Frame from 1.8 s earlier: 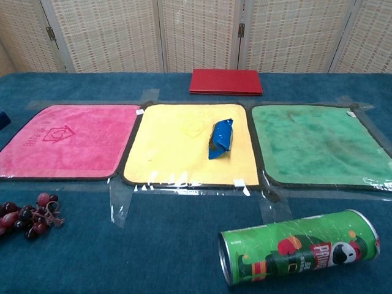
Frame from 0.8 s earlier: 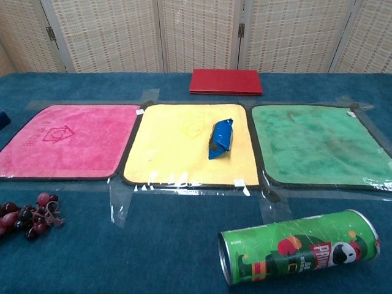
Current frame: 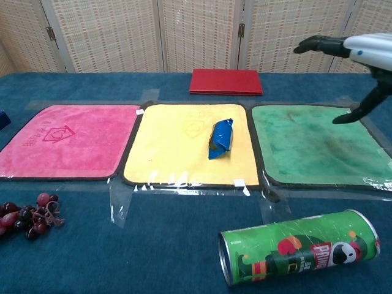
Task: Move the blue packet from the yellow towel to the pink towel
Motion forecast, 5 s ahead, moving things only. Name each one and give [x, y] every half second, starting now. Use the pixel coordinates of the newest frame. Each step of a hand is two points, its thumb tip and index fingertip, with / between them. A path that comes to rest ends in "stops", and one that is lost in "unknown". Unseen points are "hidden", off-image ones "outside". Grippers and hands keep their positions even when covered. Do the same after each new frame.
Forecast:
blue snack packet: [221, 138] [221, 138] [221, 138] [221, 138] [200, 139] [175, 137] [171, 137] stops
left robot hand: outside outside outside outside outside outside outside outside [0, 46]/[56, 36] [102, 56]/[156, 53] [145, 89]/[181, 97]
right robot hand: [334, 122]/[295, 51] [287, 125]/[250, 67] [252, 131]/[218, 83] [234, 138]/[201, 94] [208, 141]/[174, 97] [172, 136]/[133, 85] [198, 126]/[160, 75] [270, 101]/[229, 40] outside outside outside

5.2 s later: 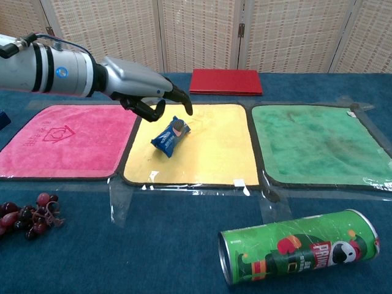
blue snack packet: [171, 137] [171, 137] [170, 137] [152, 133] [119, 129] [115, 131] [115, 131] [103, 133] [83, 135] [77, 136] [77, 136]
left robot hand: [162, 102]/[190, 114] [176, 121]/[197, 134] [178, 133]/[192, 146] [161, 130]/[167, 143] [128, 123]/[129, 135] [116, 106]/[118, 122] [135, 108]/[149, 118] [123, 117]/[129, 128] [102, 115]/[108, 128] [72, 87]/[92, 85] [37, 58]/[58, 43]

